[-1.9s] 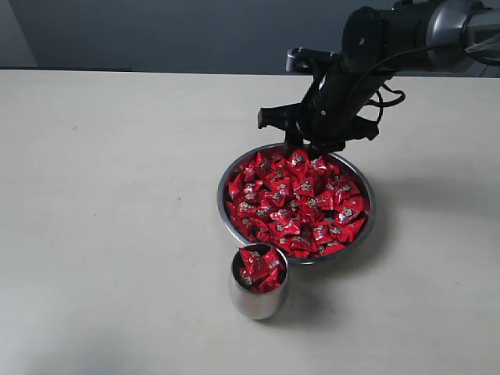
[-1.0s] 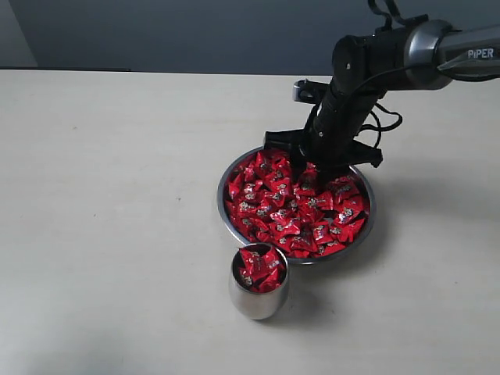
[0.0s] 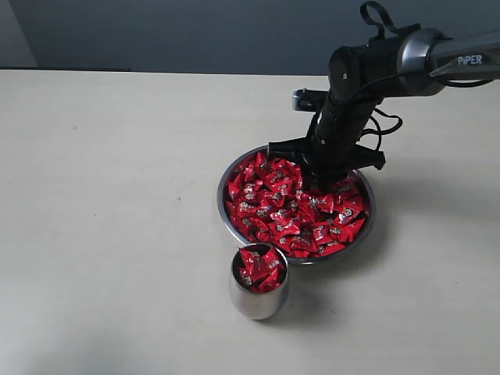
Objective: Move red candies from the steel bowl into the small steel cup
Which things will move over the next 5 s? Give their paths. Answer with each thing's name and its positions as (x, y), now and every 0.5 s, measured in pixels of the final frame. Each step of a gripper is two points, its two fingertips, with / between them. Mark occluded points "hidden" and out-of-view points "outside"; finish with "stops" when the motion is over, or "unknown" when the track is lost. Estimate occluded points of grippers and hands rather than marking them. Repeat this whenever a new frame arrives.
red wrapped candy: (315, 187) (322, 162) hidden hidden hidden hidden hidden hidden hidden (268, 273) (269, 273)
robot's right gripper: (304, 189)/(318, 189) (317, 149)/(331, 148) (354, 146)/(370, 145) (291, 189)/(306, 189) (240, 252)/(255, 247) (256, 232)/(270, 225) (256, 253)/(270, 243) (255, 263)/(270, 252) (247, 268)/(262, 257) (249, 267)/(264, 255) (244, 269)/(267, 251)

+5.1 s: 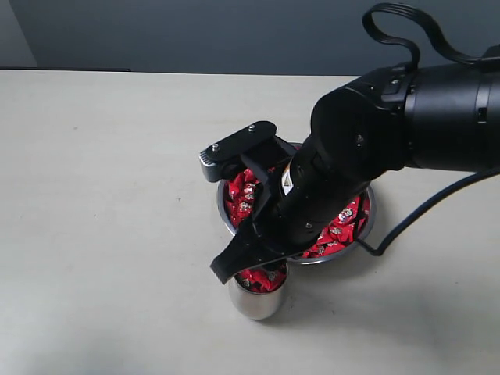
robot's right gripper: (243, 268)/(266, 249) (236, 209)/(258, 193) (276, 154)/(276, 154) (343, 109)/(343, 109) (435, 48)/(435, 48) outside outside outside outside outside outside

